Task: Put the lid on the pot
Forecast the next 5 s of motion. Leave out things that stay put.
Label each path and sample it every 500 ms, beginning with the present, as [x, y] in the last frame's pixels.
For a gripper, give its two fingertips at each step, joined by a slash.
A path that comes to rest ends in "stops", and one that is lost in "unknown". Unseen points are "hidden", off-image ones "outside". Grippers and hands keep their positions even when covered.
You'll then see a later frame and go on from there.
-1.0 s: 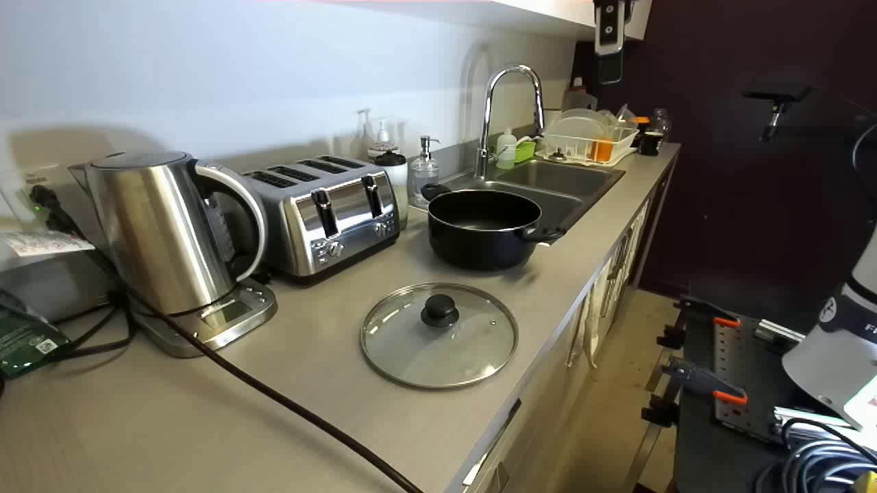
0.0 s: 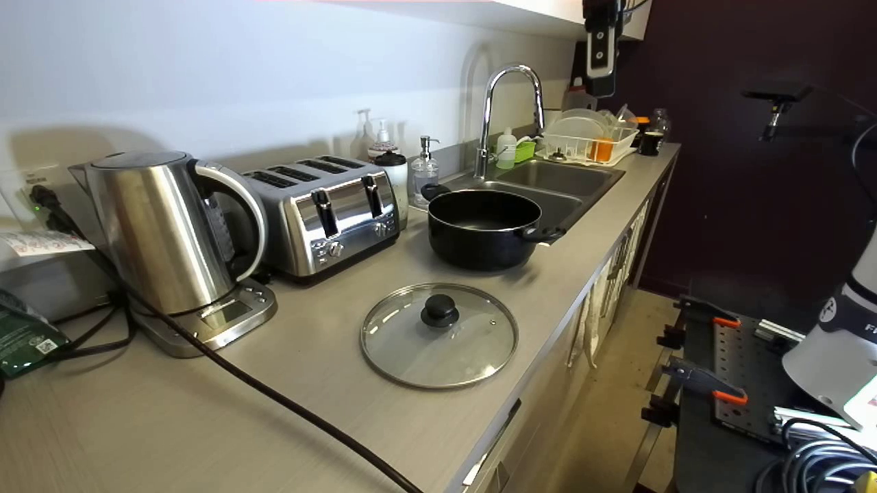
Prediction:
glass lid with black knob: [438, 334] [438, 334] [438, 334] [438, 334] [438, 334] [438, 334] [437, 334] [436, 334] [439, 342] [444, 312] [452, 222]
gripper: [600, 99]/[594, 83] [565, 148]/[557, 157] [529, 199]/[521, 220] [502, 247]/[495, 276] [478, 275]/[471, 308] [454, 288]/[445, 322] [441, 294]/[431, 326] [431, 301]/[425, 318] [432, 307]/[427, 326] [437, 275]/[432, 294] [449, 187]/[440, 198]

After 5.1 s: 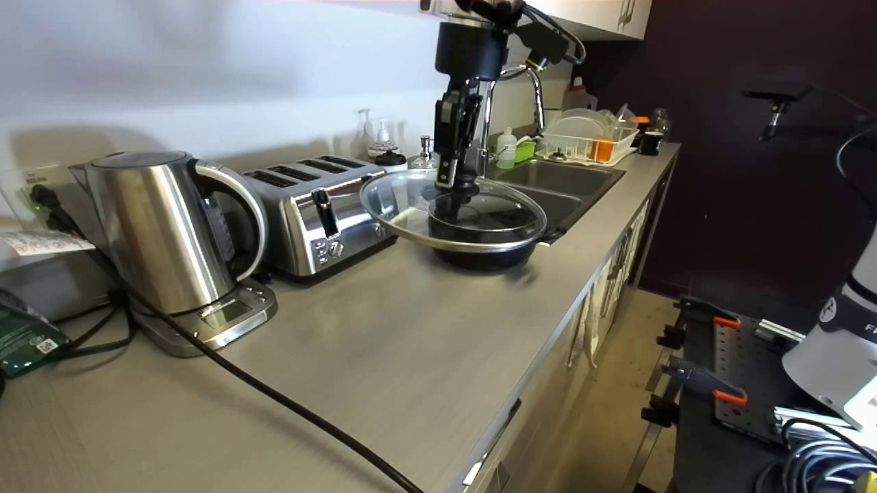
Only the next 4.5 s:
glass lid with black knob: [454, 210] [473, 177] [495, 178] [504, 195] [495, 203] [489, 206] stops
gripper: [451, 177]/[442, 187] [474, 150]/[462, 155] [497, 154]/[483, 158] [507, 174]/[492, 179] [499, 183]/[483, 187] [494, 186]/[477, 190] [489, 187]/[473, 191] stops

